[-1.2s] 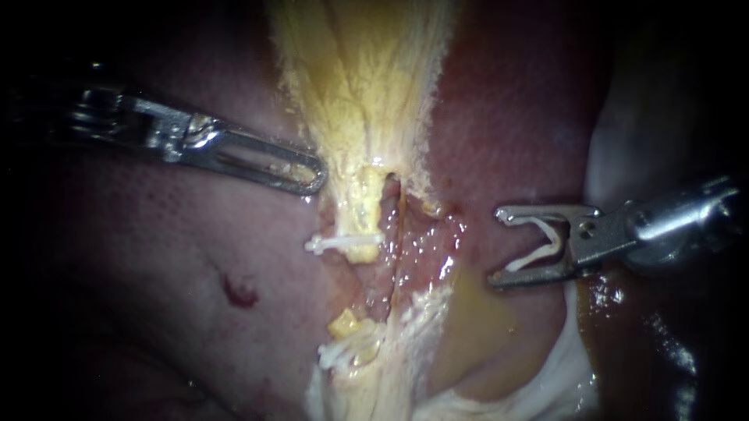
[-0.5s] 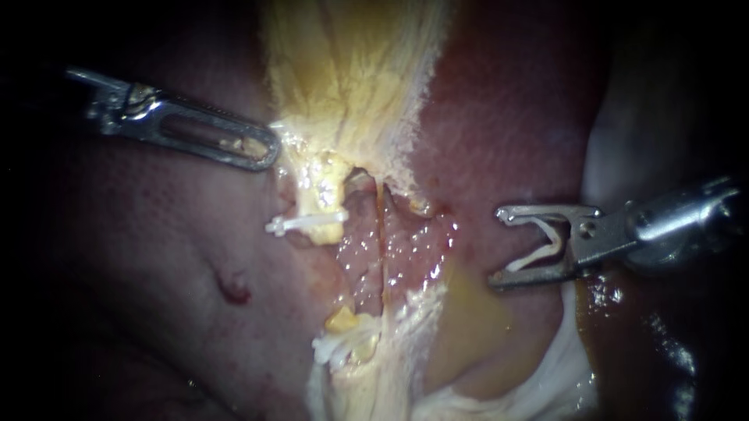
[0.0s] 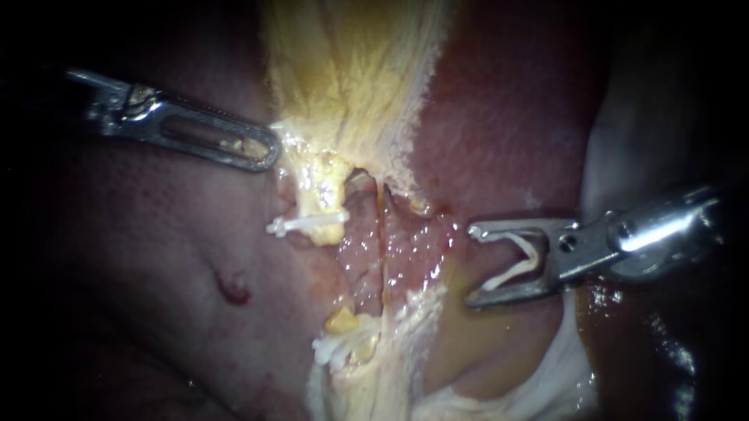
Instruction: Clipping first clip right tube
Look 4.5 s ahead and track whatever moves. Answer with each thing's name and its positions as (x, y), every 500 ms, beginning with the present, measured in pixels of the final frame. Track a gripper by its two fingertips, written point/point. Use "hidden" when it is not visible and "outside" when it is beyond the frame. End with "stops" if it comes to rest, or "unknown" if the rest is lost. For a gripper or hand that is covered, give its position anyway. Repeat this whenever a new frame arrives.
white surgical clip: (509, 260) (454, 275) (426, 280) (406, 287) (393, 294) (390, 303) (389, 319) (389, 332) (391, 330) (390, 324)
right gripper: (469, 230)/(467, 302) (414, 246)/(410, 317) (390, 250)/(385, 318) (368, 262)/(367, 327) (352, 274)/(353, 336) (347, 285)/(349, 347) (343, 304)/(349, 366) (340, 319)/(351, 382) (344, 323)/(351, 371) (346, 330)/(349, 349)

